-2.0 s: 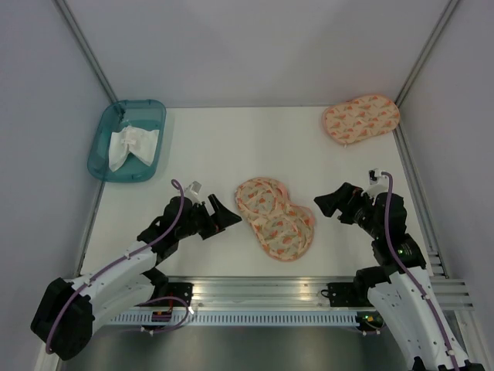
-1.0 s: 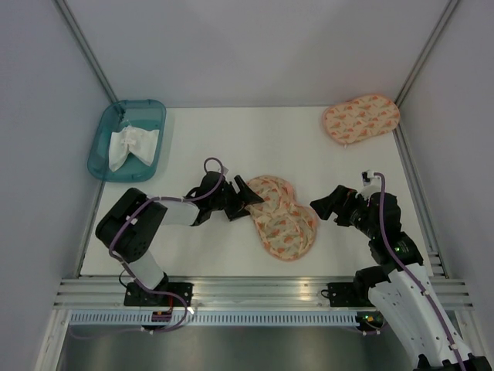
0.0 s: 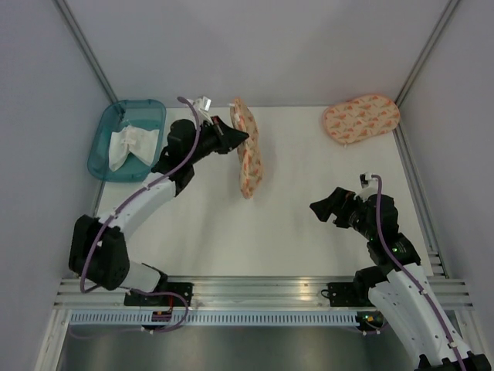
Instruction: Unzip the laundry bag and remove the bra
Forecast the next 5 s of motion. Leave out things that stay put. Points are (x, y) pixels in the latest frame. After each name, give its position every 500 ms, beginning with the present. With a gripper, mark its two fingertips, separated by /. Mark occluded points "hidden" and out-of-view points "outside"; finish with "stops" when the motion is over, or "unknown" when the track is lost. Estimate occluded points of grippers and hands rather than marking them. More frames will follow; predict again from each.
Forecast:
peach patterned laundry bag: (247, 148) (279, 184) (292, 236) (295, 249) (297, 260) (296, 261) (290, 227) (282, 200) (279, 192) stops
robot's left gripper: (248, 135)/(248, 135) (273, 182)/(273, 182) (275, 238)/(275, 238) (271, 258)/(280, 270) (271, 258)/(283, 267) (304, 275)/(304, 275) (285, 234)/(285, 234) (275, 192)/(275, 192) (256, 189)/(270, 189) (243, 226)/(257, 222) (262, 219)/(274, 210)
robot's right gripper: (311, 205)/(330, 209) (314, 202)/(334, 207) (321, 196)/(343, 201) (320, 197)/(342, 202) (319, 197)/(341, 202) (318, 199)/(337, 203) (317, 200)/(337, 203) (309, 198)/(329, 201) (272, 197)/(295, 193) (284, 208)/(309, 207) (277, 219)/(301, 219)

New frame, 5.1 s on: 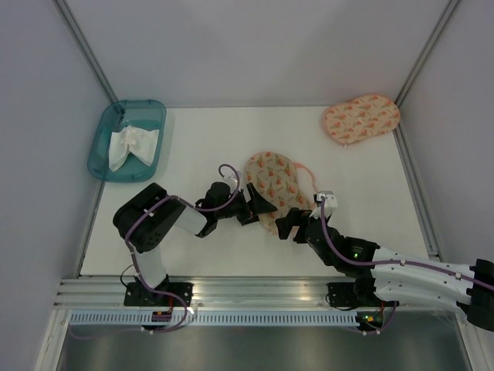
peach patterned laundry bag: (278, 192) (276, 192) (262, 194) (258, 192) (258, 193) (260, 194) (265, 194) (275, 194) (283, 196) (277, 203) (279, 203)
robot's left gripper: (264, 217)/(276, 208) (271, 215)/(271, 215) (259, 208)/(259, 208) (257, 211)/(257, 211) (258, 212)/(258, 212) (259, 214)/(259, 214) (255, 213)/(255, 213) (260, 204)/(260, 204) (250, 207)/(263, 203) (243, 232)/(255, 221) (251, 225)/(251, 225)
robot's right gripper: (277, 220)/(300, 220) (279, 223)/(297, 223) (270, 234)/(286, 231) (256, 236)/(272, 232) (263, 230)/(270, 229) (269, 229)/(269, 229) (285, 233)/(285, 233) (294, 234)/(294, 234) (289, 234)/(289, 234) (256, 245)/(256, 245) (254, 244)/(254, 244)

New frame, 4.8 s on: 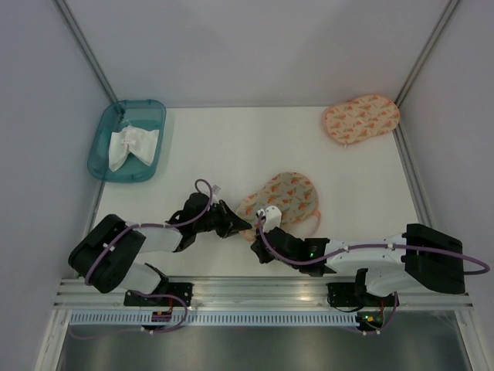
peach patterned laundry bag: (279, 205) (279, 198) (288, 197) (285, 203) (276, 211) (273, 214) (271, 209) (264, 196) (270, 190) (274, 195) (270, 202)
robot's left gripper: (250, 226)/(250, 226) (253, 217)/(253, 217) (255, 207)/(255, 207) (244, 213)/(258, 204) (232, 228)/(244, 215) (243, 225)/(245, 222) (245, 215)/(245, 215) (237, 203)/(237, 203) (238, 187)/(239, 187) (235, 191)/(248, 180) (253, 229)/(264, 220)
robot's right gripper: (252, 246)/(252, 246) (271, 236)/(271, 236) (292, 228)/(292, 228) (278, 231)/(278, 231) (256, 237)/(256, 237) (246, 236)/(246, 236) (261, 233)/(261, 233) (277, 234)/(277, 234) (282, 233)/(282, 233) (275, 240)/(275, 240) (252, 239)/(252, 239)

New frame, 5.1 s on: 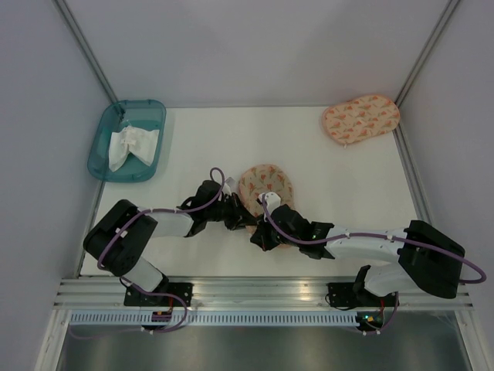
peach patterned laundry bag: (268, 204) (265, 197) (269, 191) (279, 187) (276, 199) (277, 199) (277, 198) (278, 198) stops
robot's left gripper: (259, 223)/(259, 222) (253, 212)/(253, 212) (255, 205)/(255, 205) (244, 197)/(261, 190) (248, 224)/(258, 216) (255, 219)/(255, 219) (253, 217)/(254, 217) (241, 227)/(254, 214) (228, 220)/(242, 210) (222, 225)/(236, 214) (214, 226)/(227, 216)
robot's right gripper: (251, 239)/(251, 239) (269, 240)/(269, 240) (292, 234)/(292, 234) (282, 233)/(282, 233) (256, 243)/(256, 243) (265, 240)/(265, 240) (286, 235)/(286, 235) (301, 233)/(301, 233) (302, 218)/(324, 217) (248, 221)/(267, 213) (246, 220)/(259, 213)

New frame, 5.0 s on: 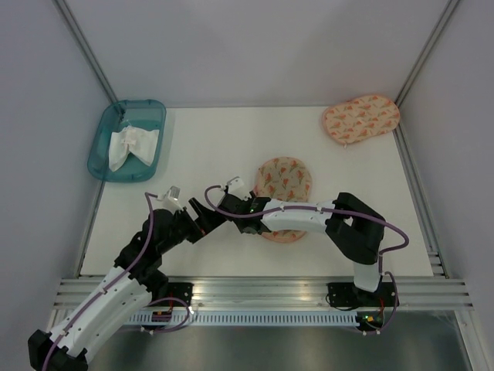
peach patterned laundry bag: (282, 199) (282, 199) (292, 197) (311, 203) (312, 203) (313, 203) (315, 201) stops
black bra: hidden hidden (282, 199) (284, 200) (284, 200) (285, 200) (288, 199) (288, 199) (288, 199) (290, 199) (292, 199)
robot's left gripper: (214, 226)/(227, 216) (213, 229)/(227, 219) (219, 230)/(235, 220) (243, 208)/(259, 204) (251, 205)/(267, 201) (255, 203)/(270, 200) (264, 195)/(278, 192) (268, 202)/(286, 198) (273, 202)/(290, 197) (277, 202)/(293, 197) (280, 203)/(295, 198)
robot's right gripper: (247, 220)/(259, 213) (261, 205)/(261, 205) (338, 194)/(338, 194) (346, 194)/(364, 205) (311, 205)/(311, 205) (302, 212)/(302, 212) (306, 214)/(306, 214) stops

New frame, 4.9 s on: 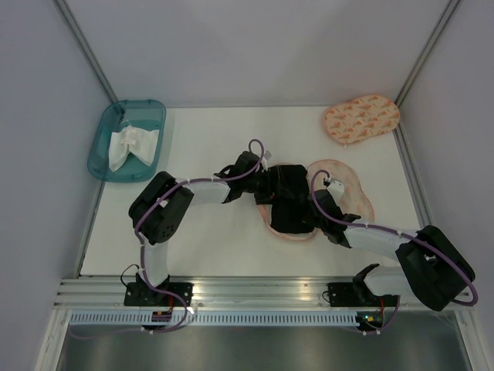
black bra: (292, 199) (293, 199) (292, 199) (293, 200) (294, 201) (291, 201) (243, 174) (182, 130) (160, 110) (152, 131) (146, 131)
robot's left gripper: (279, 203)/(294, 197) (279, 202)/(295, 197) (277, 204)/(295, 198) (282, 208)/(293, 204) (290, 205)/(290, 205) (289, 200)/(289, 200) (245, 161)/(245, 161) (153, 118)/(153, 118) (147, 109)/(147, 109) (137, 118)/(137, 118) (134, 128)/(134, 128)
robot's right gripper: (306, 213)/(306, 213) (307, 213)/(307, 213) (307, 213)/(307, 213) (307, 213)/(307, 213) (308, 213)/(308, 213) (301, 200)/(319, 205) (304, 200)/(323, 205) (297, 206)/(315, 209) (295, 212)/(313, 214) (295, 216)/(312, 218) (294, 216)/(312, 218)

